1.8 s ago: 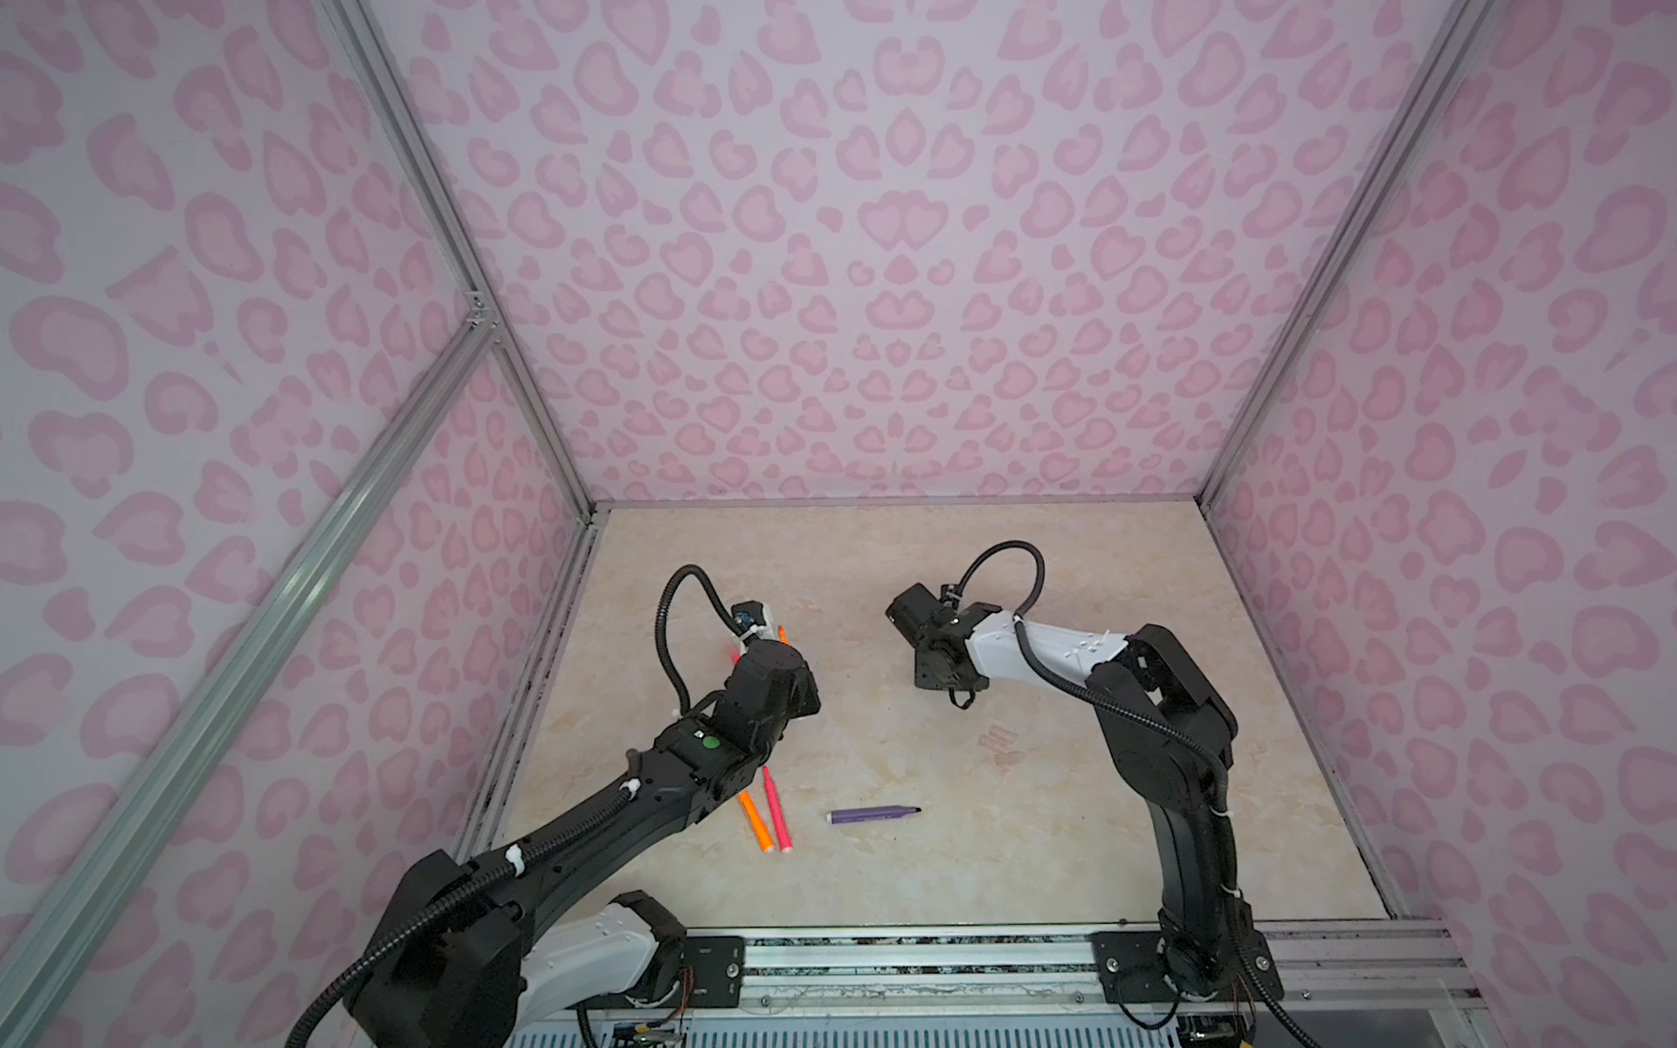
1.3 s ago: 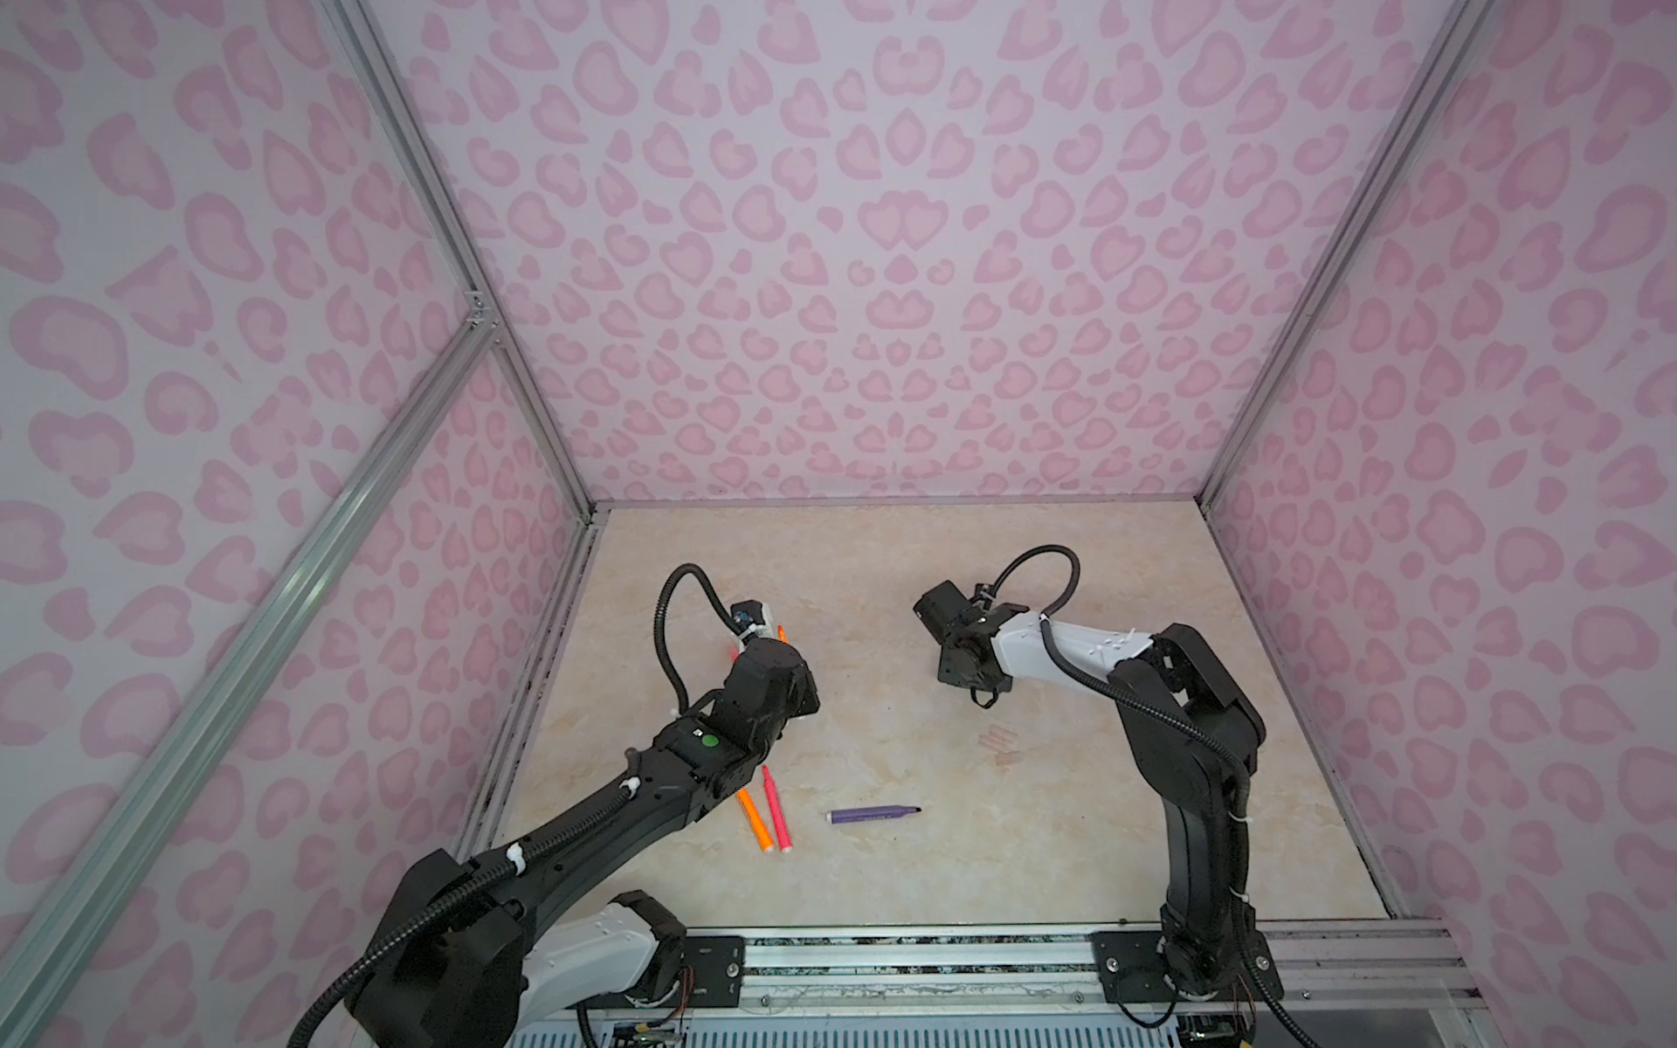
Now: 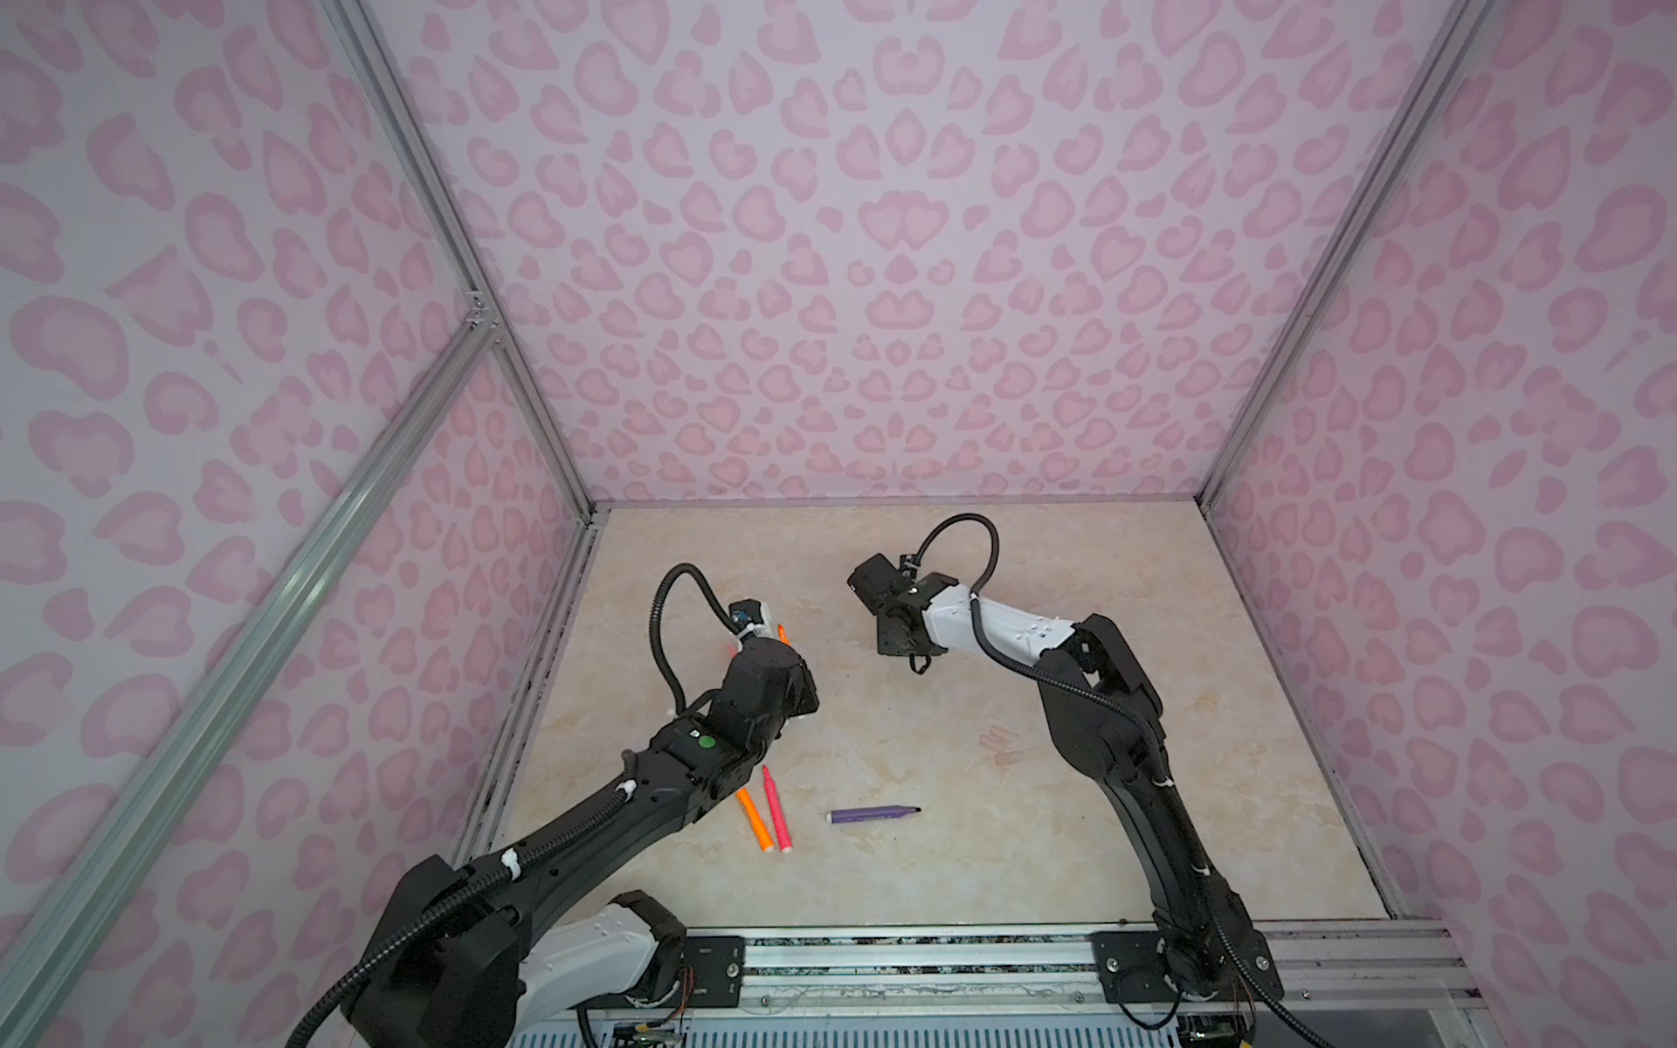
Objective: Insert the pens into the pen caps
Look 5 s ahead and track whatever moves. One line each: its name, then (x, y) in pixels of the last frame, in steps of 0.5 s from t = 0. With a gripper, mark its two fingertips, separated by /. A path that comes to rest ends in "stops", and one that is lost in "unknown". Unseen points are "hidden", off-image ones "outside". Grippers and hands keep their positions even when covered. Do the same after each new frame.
orange pen: (783, 671) (783, 671) (783, 671) (783, 671) (783, 671) (802, 671) (850, 678) (917, 702) (956, 726) (951, 721) (940, 713)
robot's left gripper: (788, 660)/(797, 658) (787, 659)/(796, 657) (785, 658)/(793, 657) (785, 659)/(793, 657) (787, 661)/(795, 659) (800, 660)/(808, 659) (855, 669)/(862, 670) (935, 697)/(942, 701) (966, 717)/(972, 722) (960, 711)/(967, 716) (945, 700)/(952, 704)
robot's right gripper: (905, 636)/(929, 635) (932, 644)/(961, 645) (946, 663)/(978, 668) (943, 656)/(971, 661) (945, 651)/(963, 655) (950, 651)/(957, 652) (972, 630)/(978, 631) (1009, 627)/(1014, 630) (1003, 610)/(1007, 611) (963, 627)/(967, 627) (958, 632)/(962, 633)

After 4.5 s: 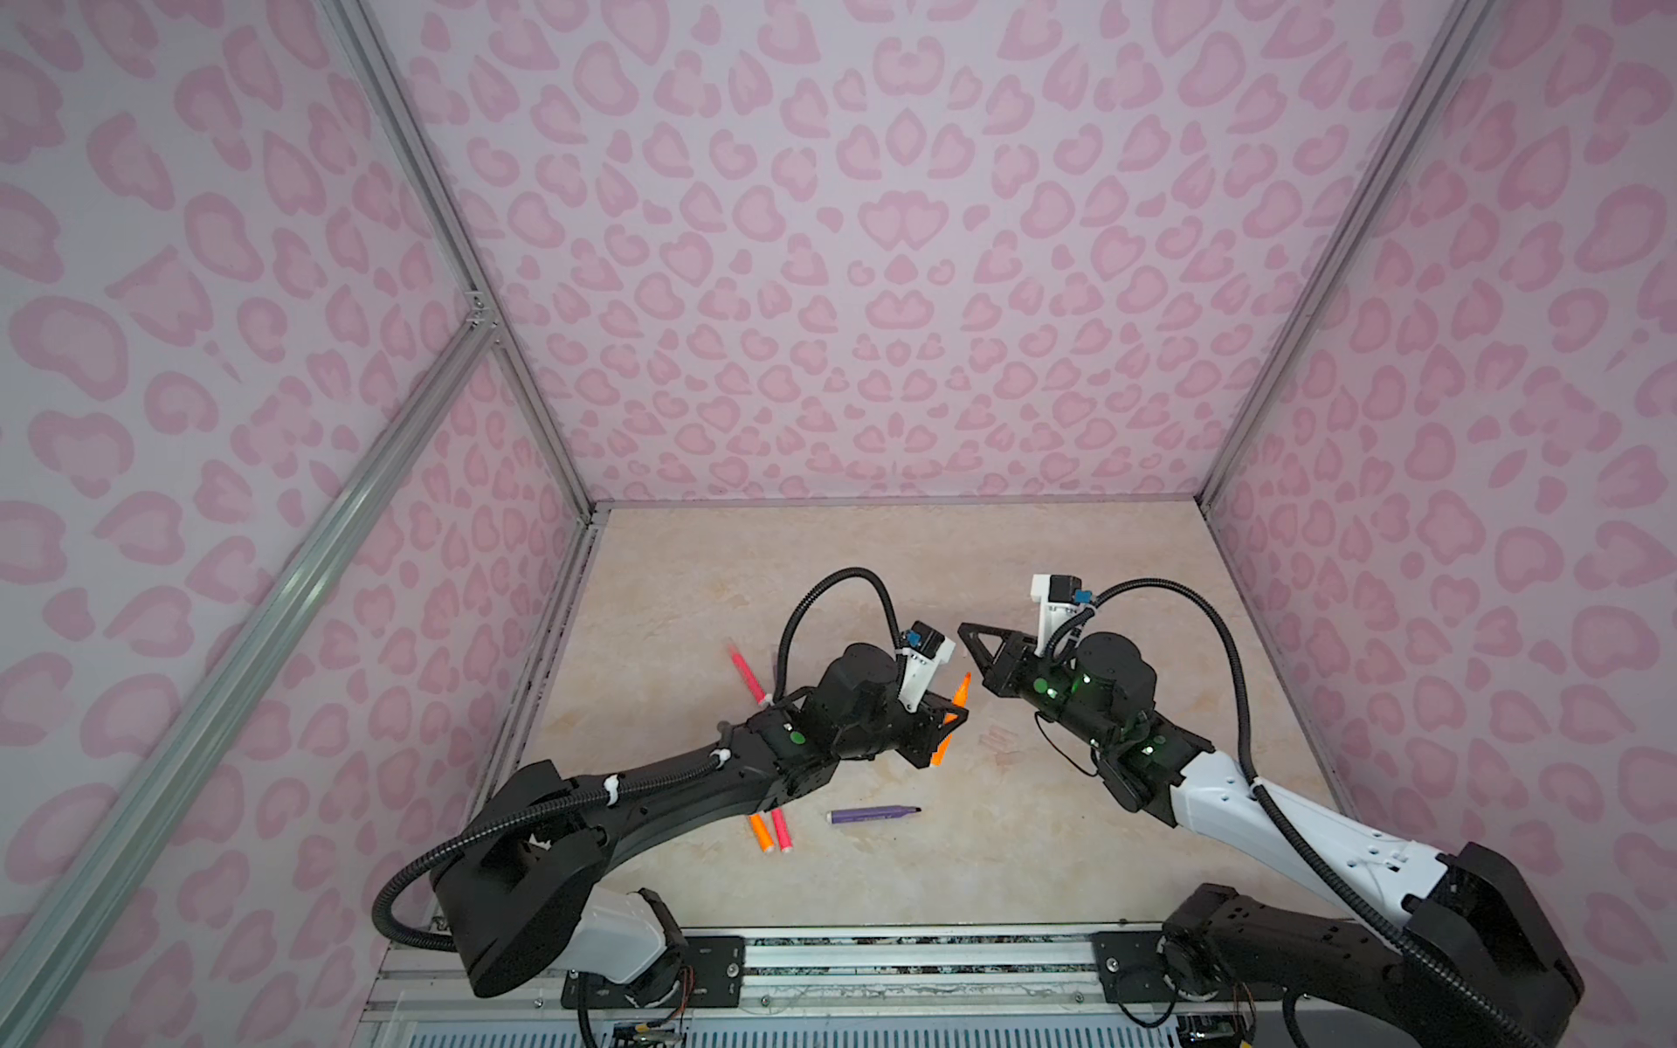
orange pen: (951, 720) (940, 713) (935, 710) (935, 712) (938, 713) (936, 708) (935, 710) (920, 718) (909, 707) stops
robot's left gripper: (960, 711)/(967, 716) (945, 700)/(952, 704) (942, 701)/(949, 705) (944, 703)/(951, 707) (943, 702)/(950, 706) (945, 701)/(951, 705) (944, 701)/(951, 705) (927, 702)/(934, 706) stops
robot's right gripper: (963, 627)/(967, 627) (958, 632)/(962, 633) (953, 636)/(957, 636) (954, 632)/(958, 632) (947, 638)/(951, 638) (952, 633)/(956, 633) (950, 635)/(954, 635) (937, 646)/(941, 646) (917, 645)/(921, 645) stops

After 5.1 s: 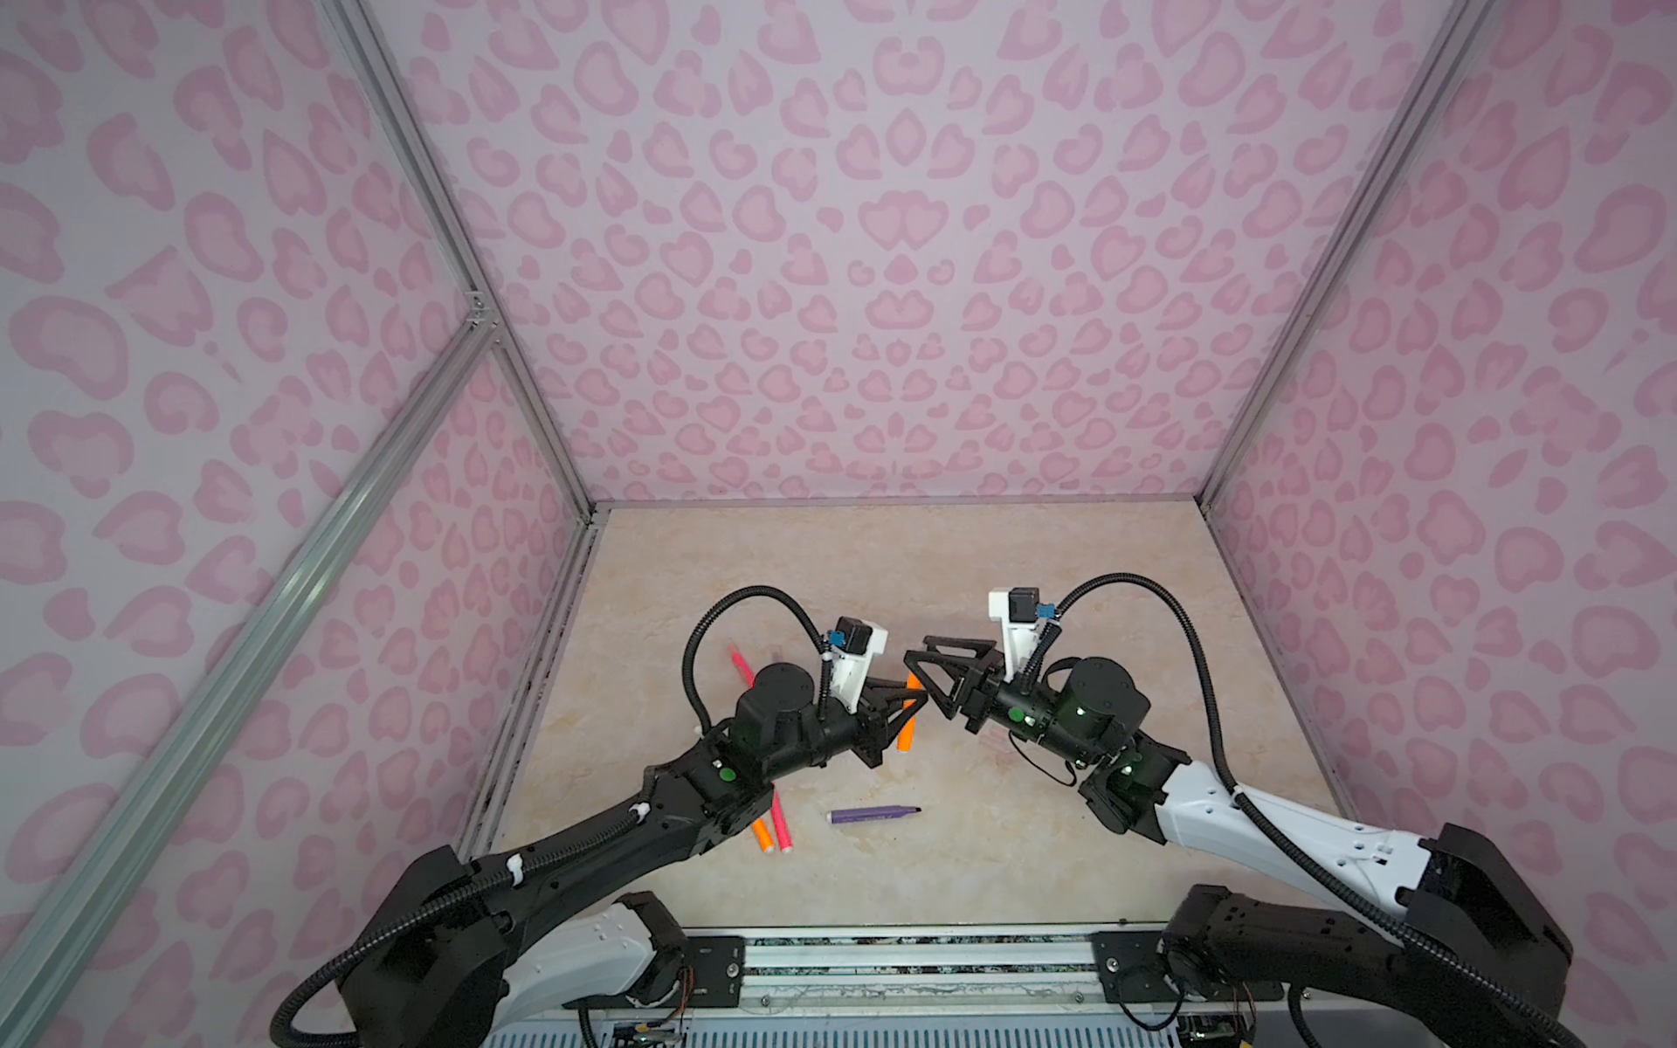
orange pen: (909, 705) (907, 700) (899, 697) (894, 697) (888, 713) (886, 728) (873, 734) (875, 726) (845, 711) (815, 697) (799, 689)
robot's left gripper: (919, 691)/(925, 696) (912, 683)/(920, 688) (906, 681)/(915, 686) (900, 680)/(909, 685) (895, 697)/(902, 701) (894, 709)/(900, 714) (880, 711)/(887, 716) (881, 710)/(888, 714) (872, 662)/(880, 664) (800, 683)/(808, 681) (796, 686)/(808, 685)
robot's right gripper: (908, 654)/(923, 642) (919, 631)/(946, 622) (901, 638)/(921, 634) (903, 639)/(905, 638) (899, 659)/(902, 659) (891, 668)/(894, 668) (877, 678)/(882, 678) (880, 677)/(885, 676) (887, 681)/(925, 675) stops

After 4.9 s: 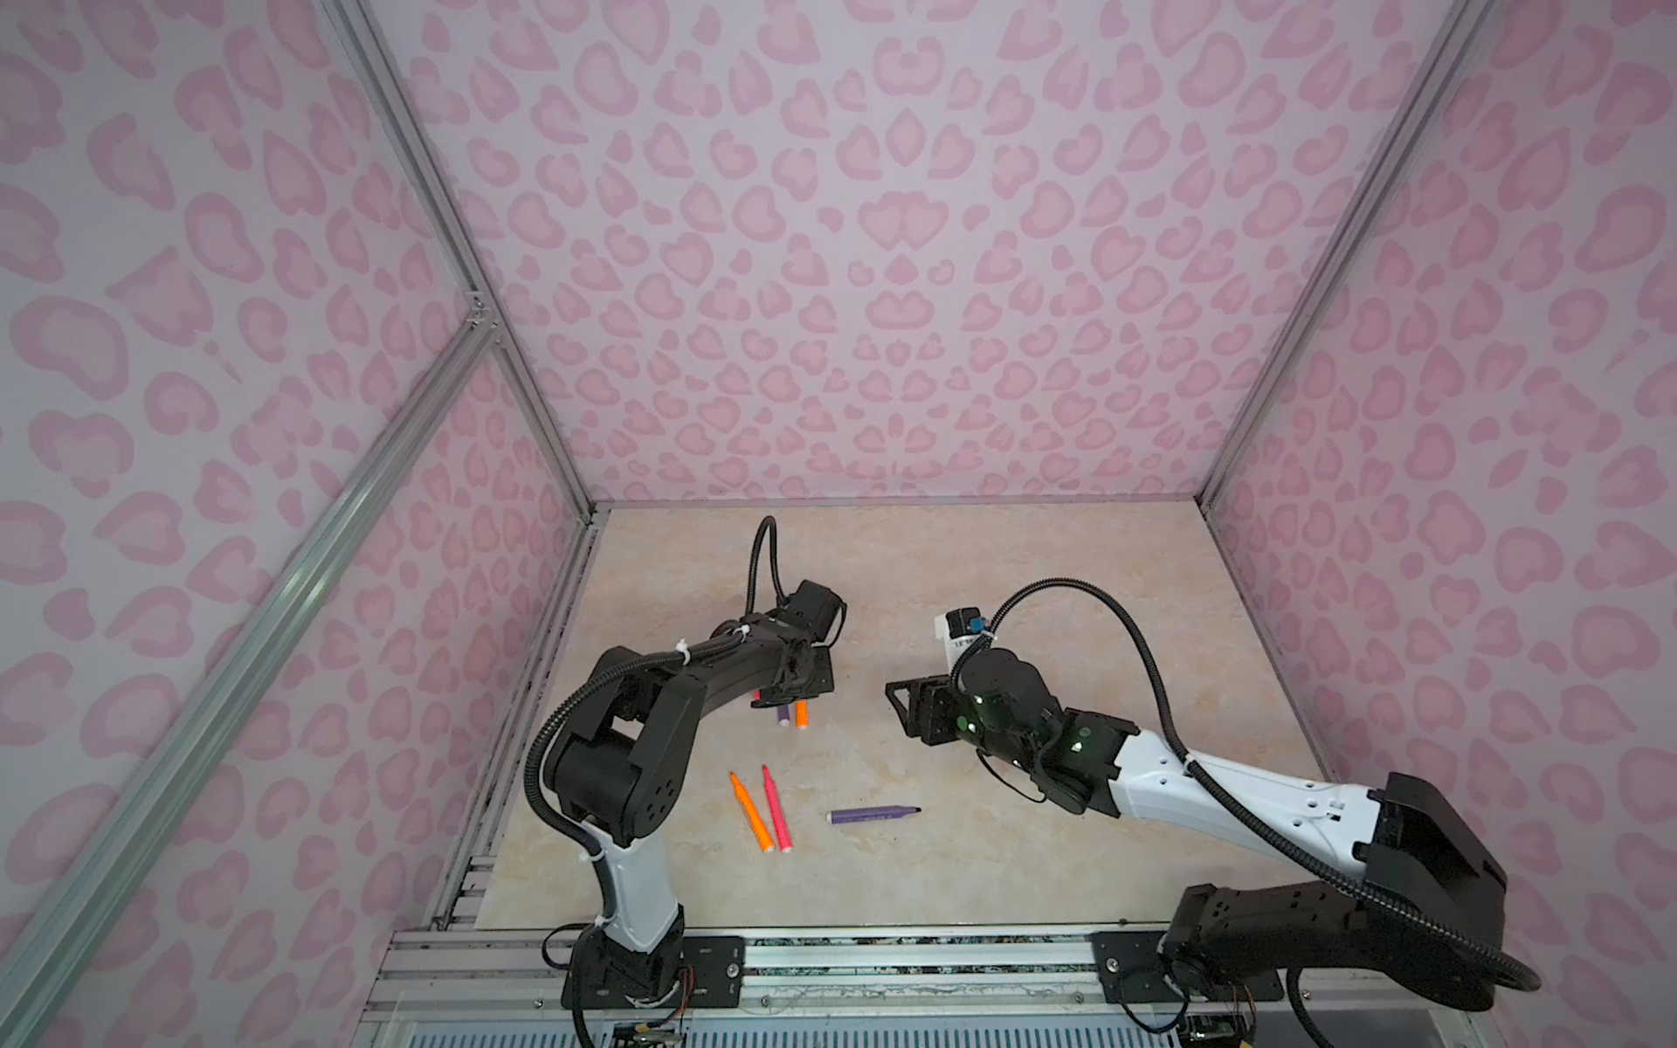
purple pen: (875, 812) (875, 812) (875, 812) (875, 812) (875, 810) hidden hidden (878, 802) (878, 800) (892, 698) (909, 688)
robot's left gripper: (797, 685)/(805, 684) (794, 685)/(820, 682) (832, 767)/(869, 781) (841, 811)/(877, 834) (842, 804)/(878, 829) (847, 791)/(879, 815) (868, 796)/(881, 805) (868, 792)/(885, 804) (880, 792)/(884, 795) (889, 687)/(896, 689) (910, 689)/(916, 692)
robot's right gripper: (887, 687)/(926, 682) (914, 669)/(954, 665) (959, 651)/(1000, 651) (952, 654)/(992, 653) (952, 653)/(992, 653) (952, 653)/(993, 653) (953, 653)/(993, 653) (953, 652)/(994, 652) (955, 651)/(995, 651) (996, 650)/(1034, 657) (938, 670)/(966, 671)

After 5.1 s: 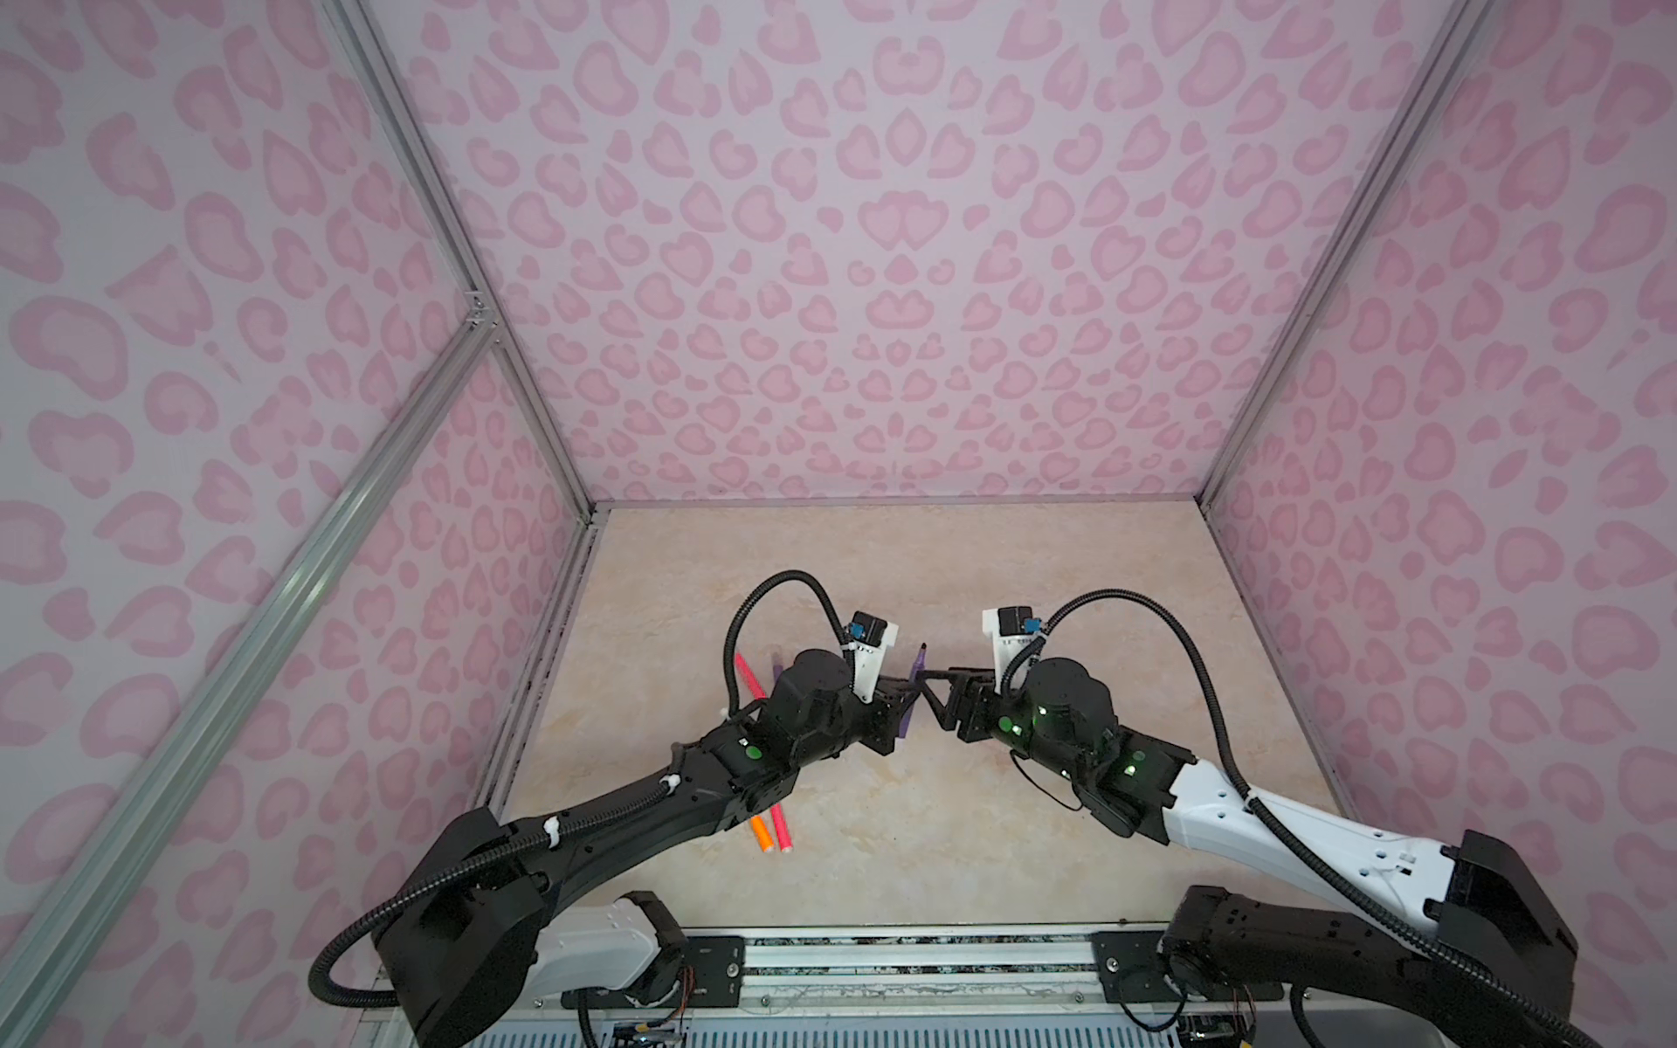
purple pen: (912, 692) (930, 713) (930, 707) (930, 705) (919, 698) (868, 670) (832, 669) stops
robot's left gripper: (913, 687)/(919, 690) (932, 703)/(938, 708) (930, 699)/(936, 703) (928, 699)/(944, 710) (933, 703)/(939, 707) (836, 659)/(844, 660) stops
robot's right gripper: (918, 674)/(948, 672) (916, 675)/(939, 673) (922, 677)/(929, 676) (923, 679)/(928, 679) (919, 678)/(924, 678) (937, 670)/(967, 673) (1010, 717)/(1041, 723) (1002, 742)/(1041, 750) (1012, 752)/(1050, 759) (1019, 762)/(1056, 769) (1022, 764)/(1050, 769)

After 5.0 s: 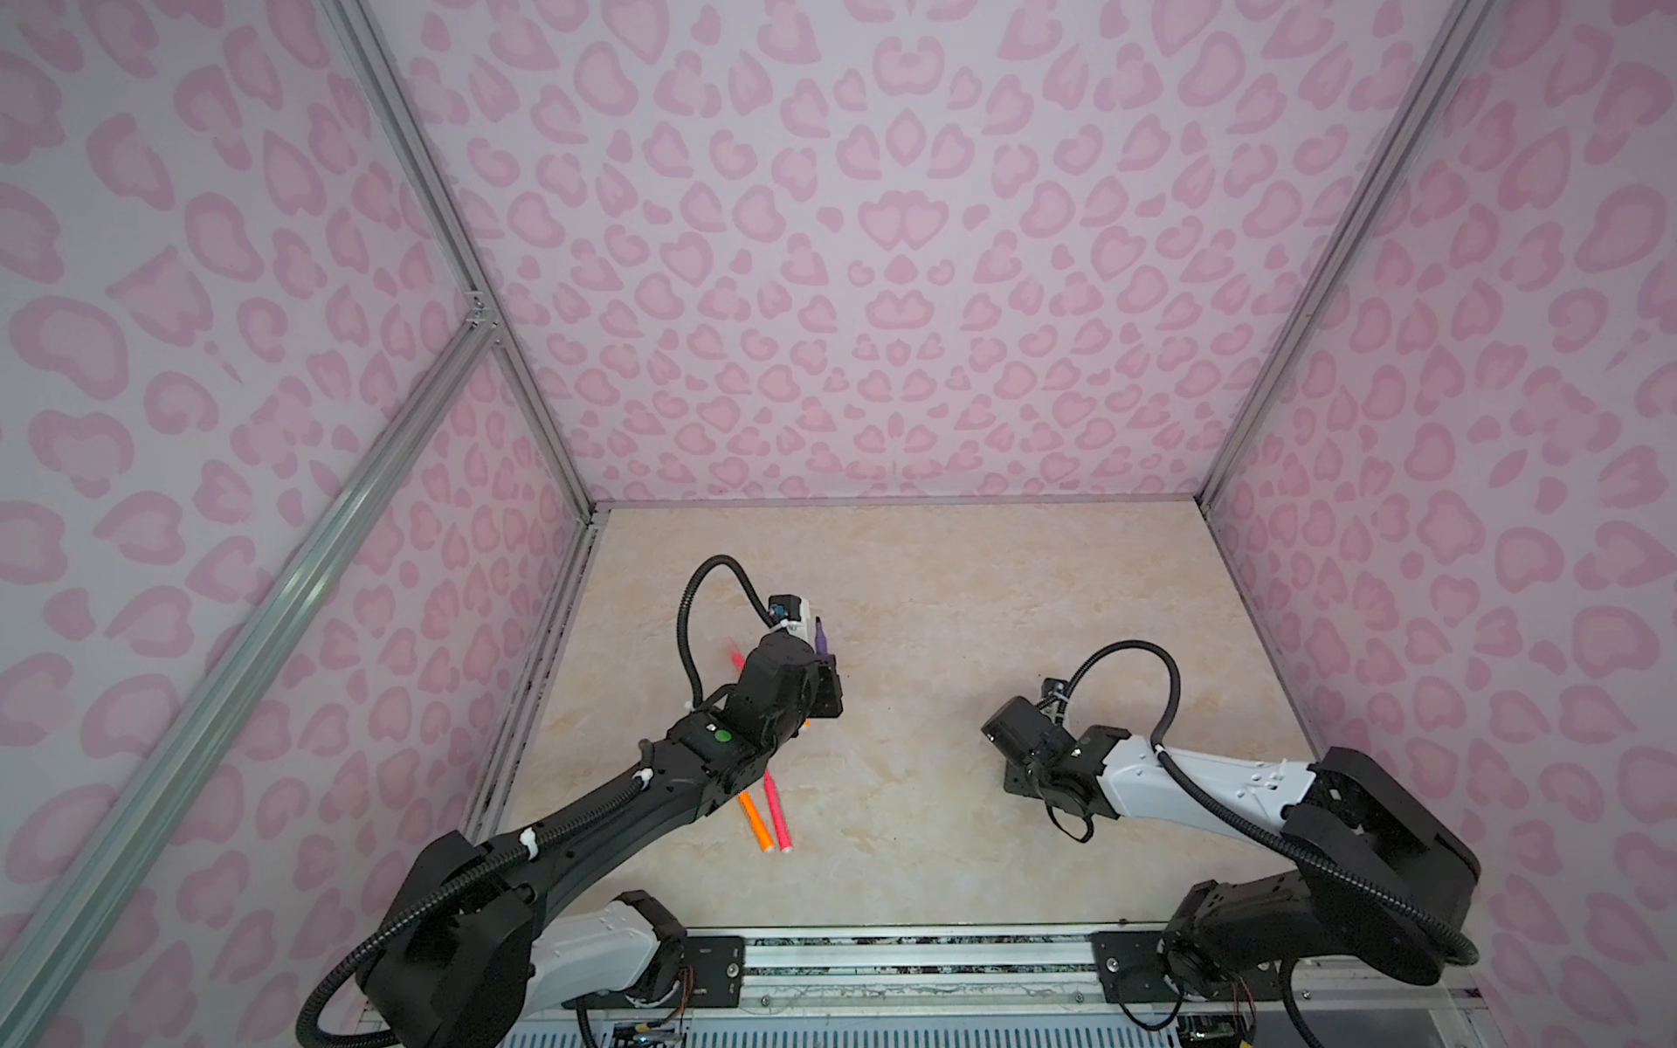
purple pen: (825, 663) (825, 663) (825, 665) (872, 678) (928, 706) (972, 731) (971, 730) (970, 729) (963, 726) (953, 728) (938, 728)
robot's left gripper: (824, 659)/(833, 659) (826, 661)/(834, 661) (828, 662)/(836, 662) (871, 670)/(878, 672) (973, 724)/(978, 728) (986, 734)/(991, 738) (988, 735)/(993, 739) (981, 729)/(987, 733) (973, 722)/(979, 726) (963, 720)/(969, 723) (945, 720)/(950, 724)
robot's right gripper: (1022, 764)/(1050, 769) (1025, 755)/(1042, 758) (1029, 753)/(1037, 755) (1025, 673)/(1033, 675) (1042, 642)/(1047, 644) (1016, 643)/(1019, 644) (1004, 645)/(1008, 646) (989, 652)/(992, 652) (981, 653)/(985, 653) (963, 660)/(967, 661) (952, 667)/(955, 667)

